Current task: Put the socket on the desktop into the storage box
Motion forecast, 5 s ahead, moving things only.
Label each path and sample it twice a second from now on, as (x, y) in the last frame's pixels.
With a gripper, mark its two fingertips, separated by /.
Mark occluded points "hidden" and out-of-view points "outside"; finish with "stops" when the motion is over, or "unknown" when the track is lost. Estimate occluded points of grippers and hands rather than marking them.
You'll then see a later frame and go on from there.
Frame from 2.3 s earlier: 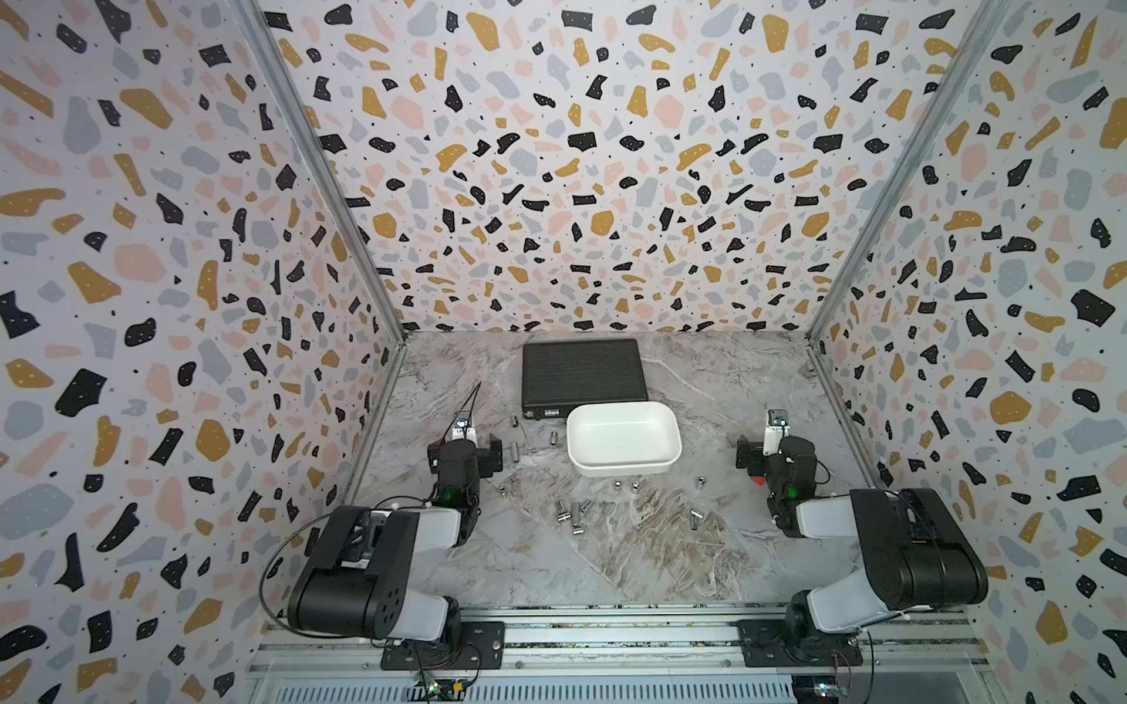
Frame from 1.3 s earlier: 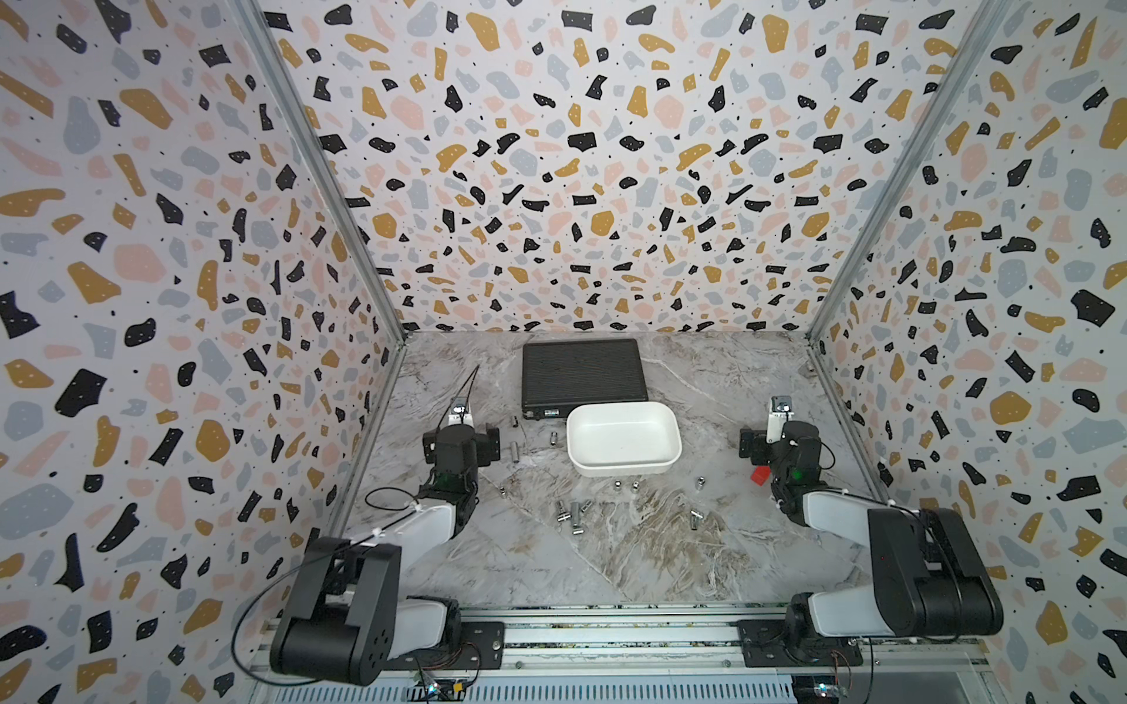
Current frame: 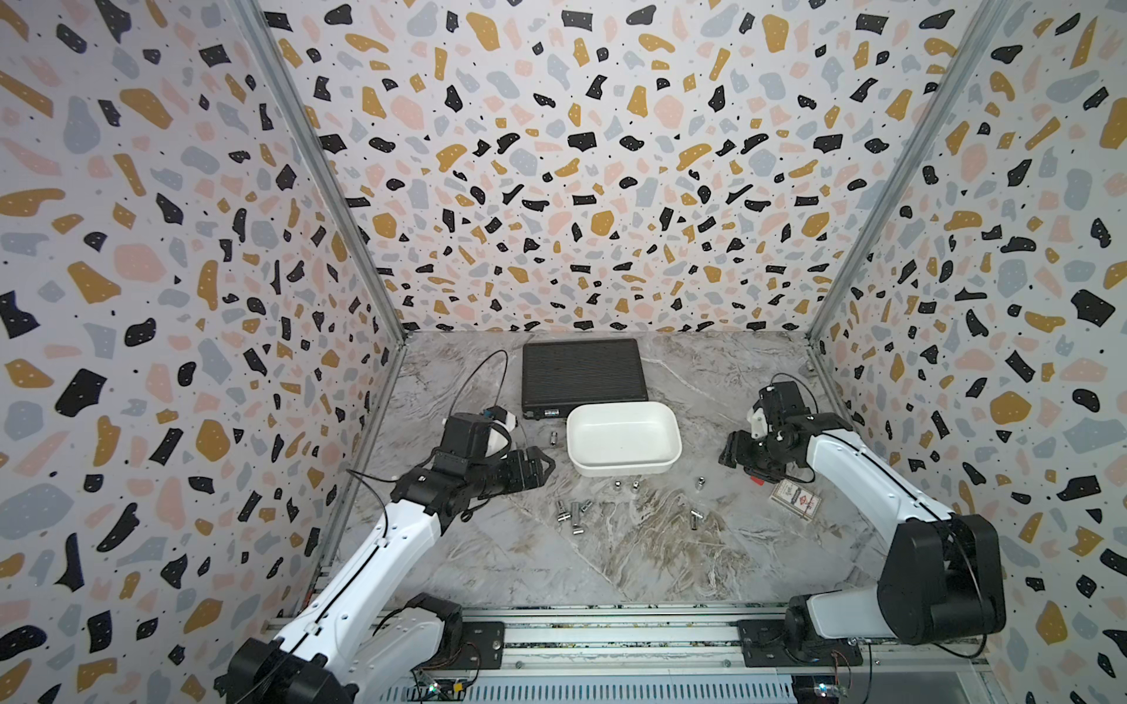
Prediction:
short silver socket: (701, 482) (701, 482) (701, 482) (701, 482) hidden hidden hidden hidden (648, 454) stops
left gripper: (548, 475)/(553, 461) (564, 488)/(571, 474) (578, 498)/(585, 484) (579, 498)/(586, 486) (573, 498)/(580, 484) (559, 501)/(566, 487) (553, 503)/(560, 489) (551, 505)/(558, 491) (549, 505)/(557, 491) (547, 500)/(554, 484) (533, 484)/(543, 471)
right gripper: (720, 458)/(736, 470) (707, 468)/(721, 478) (696, 477)/(709, 484) (696, 479)/(706, 484) (699, 466)/(709, 469) (686, 437)/(697, 442) (664, 441)/(674, 445) (655, 445)/(666, 449) (652, 445)/(667, 449) (653, 438)/(667, 443) (651, 444)/(664, 453)

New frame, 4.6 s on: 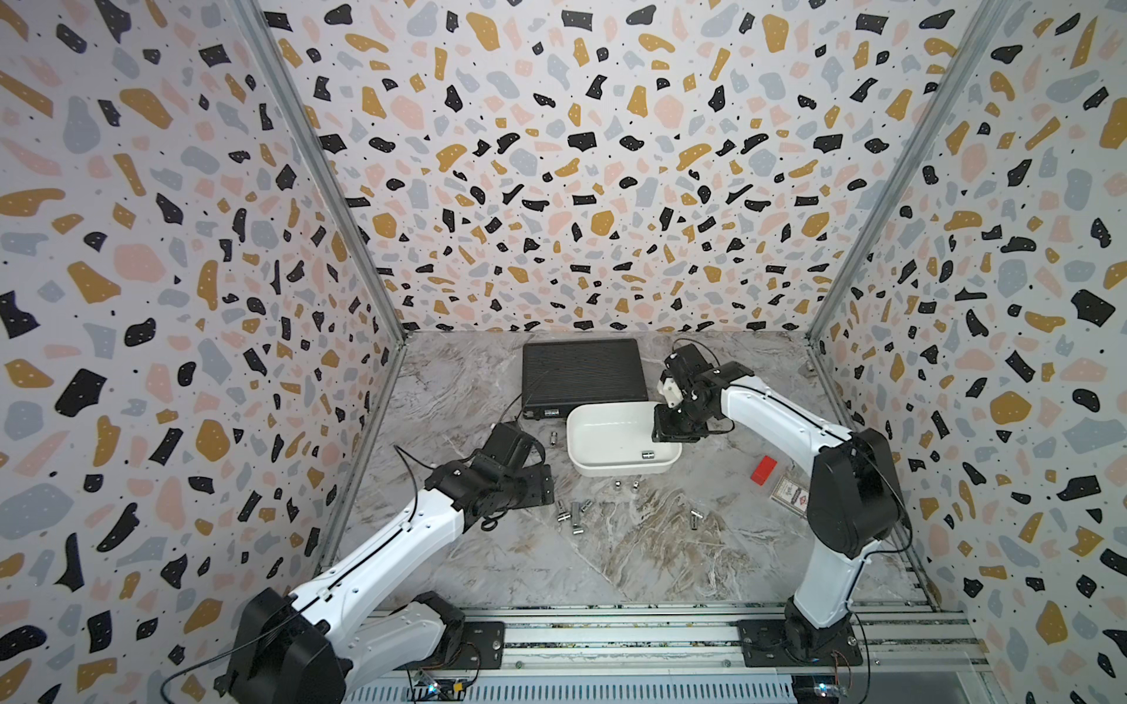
left gripper: (546, 498)/(553, 482) (528, 479)/(539, 467) (512, 465)/(530, 458) (505, 458)/(527, 452) (505, 458)/(528, 451) (507, 454)/(527, 451) (509, 454)/(525, 451) (510, 454)/(522, 452) (509, 454)/(520, 452) (515, 439)/(526, 437) (559, 433)/(569, 432)
right gripper: (653, 436)/(667, 442) (650, 447)/(662, 457) (641, 461)/(653, 473) (629, 470)/(643, 484) stops

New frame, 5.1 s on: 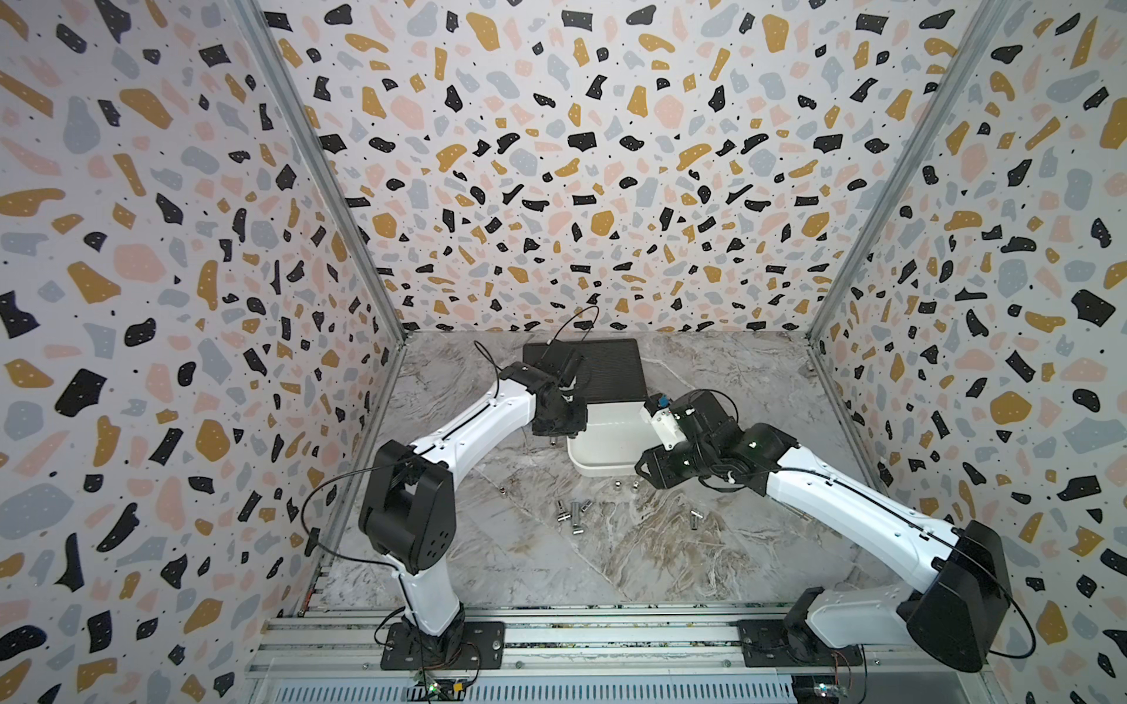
left gripper: (565, 433)/(576, 431) (588, 442)/(599, 440) (585, 448)/(600, 446) (586, 441)/(603, 439) (565, 440)/(584, 437) (518, 444)/(537, 436) (502, 433)/(521, 426) (499, 422)/(518, 415) stops
right gripper: (636, 468)/(648, 484) (641, 470)/(653, 486) (644, 470)/(656, 486) (645, 470)/(657, 486) (639, 470)/(652, 484) (615, 472)/(629, 488) (600, 469)/(614, 485) stops

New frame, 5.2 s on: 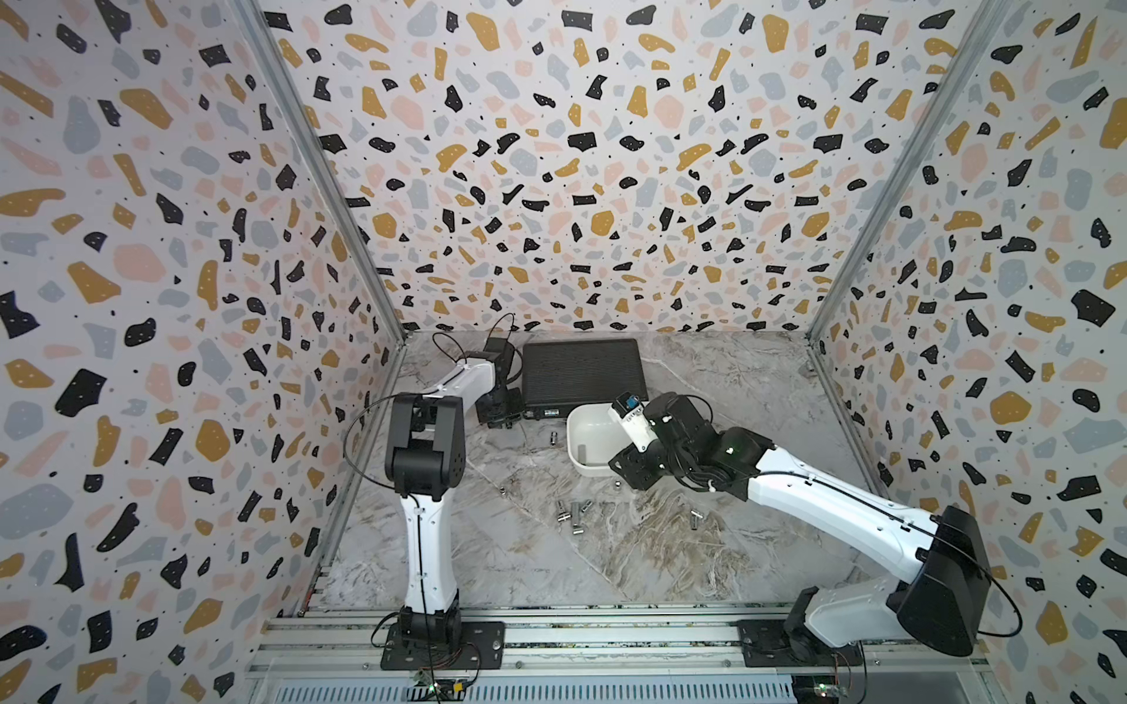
small silver socket: (514, 421) (511, 421) hidden hidden hidden hidden hidden (597, 444) (602, 448) stops
left gripper: (509, 422)/(519, 419) (506, 422)/(516, 419) (502, 425)/(512, 421) (507, 421)/(517, 418) (533, 425)/(544, 422) (565, 429)/(576, 427) (590, 437)/(600, 435) (589, 440)/(602, 438) (589, 438)/(604, 434) (593, 448)/(605, 439) (598, 479)/(609, 469)
right gripper: (608, 465)/(622, 482) (609, 465)/(623, 482) (605, 465)/(619, 482) (605, 465)/(619, 481) (615, 460)/(629, 477) (635, 458)/(648, 476) (647, 461)/(659, 477) (650, 461)/(662, 477) (652, 462)/(664, 477) (665, 466)/(675, 480) (678, 475)/(689, 486)

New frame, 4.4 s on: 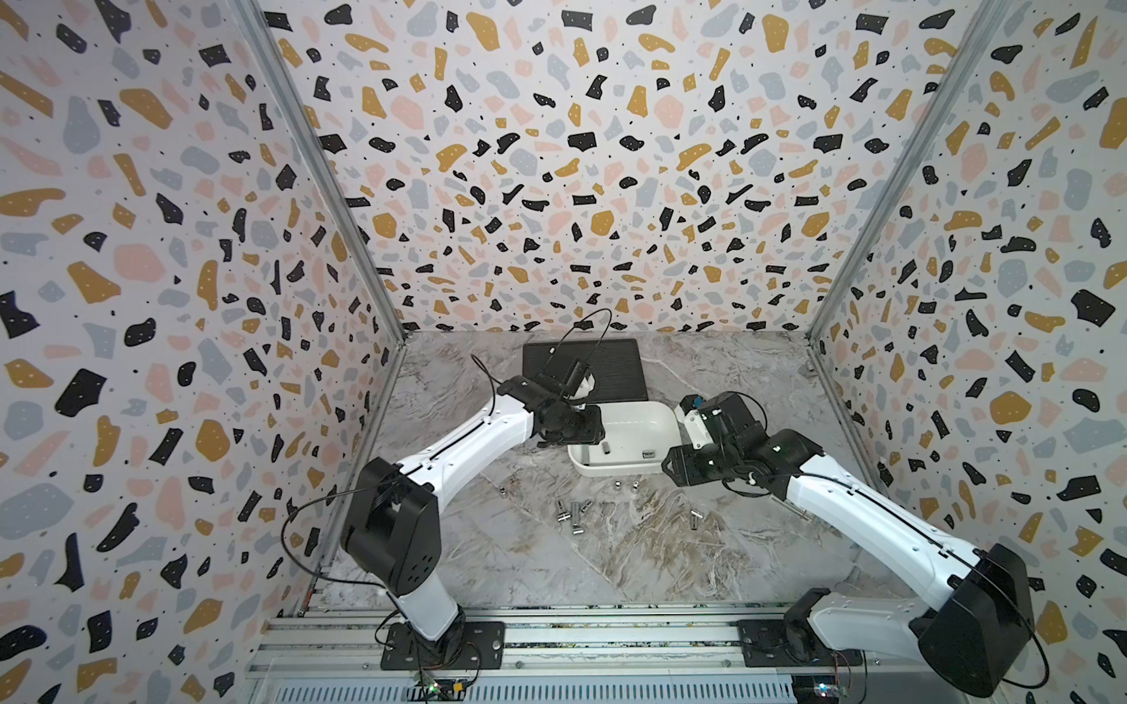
left gripper: (592, 442)/(604, 433) (597, 473)/(608, 463) (602, 505)/(612, 492) (604, 522)/(614, 509) stops
right gripper: (662, 465)/(673, 479) (675, 473)/(686, 484) (689, 481)/(699, 490) (688, 490)/(703, 499) (687, 502)/(704, 512) (688, 507)/(706, 516) (690, 509)/(704, 516) (692, 510)/(704, 516) (692, 510)/(703, 517) (692, 509)/(703, 516) (691, 495)/(701, 502)

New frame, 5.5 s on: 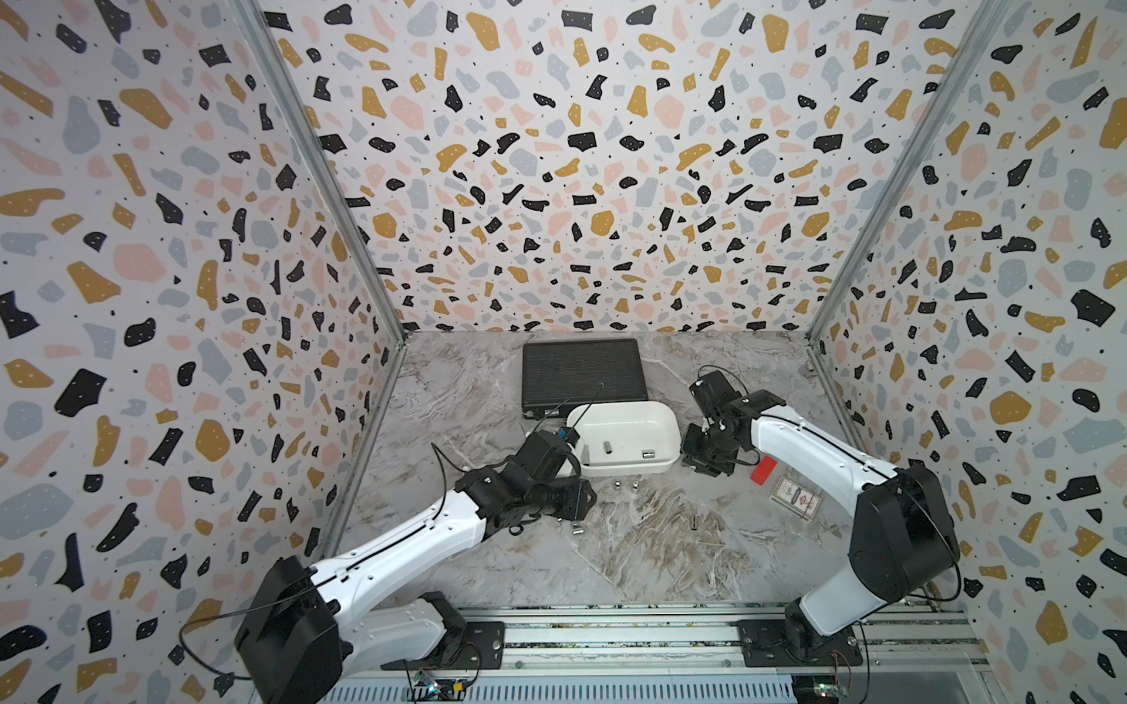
short silver socket: (692, 468) (668, 434) (651, 432) (646, 447) (646, 446) (646, 439) (646, 433) (645, 426) stops
left gripper: (586, 512)/(597, 498) (563, 499)/(572, 485) (558, 493)/(567, 479) (559, 493)/(568, 479) (576, 503)/(585, 489) (594, 518)/(603, 506) (604, 535)/(615, 523) (606, 541)/(616, 528) stops
right gripper: (687, 465)/(697, 472) (663, 431)/(673, 438) (646, 430)/(657, 435) (643, 433)/(661, 440) (650, 437)/(667, 444) (671, 461)/(687, 468) (689, 495)/(705, 502) (690, 510)/(706, 516) (686, 518)/(704, 523) stops

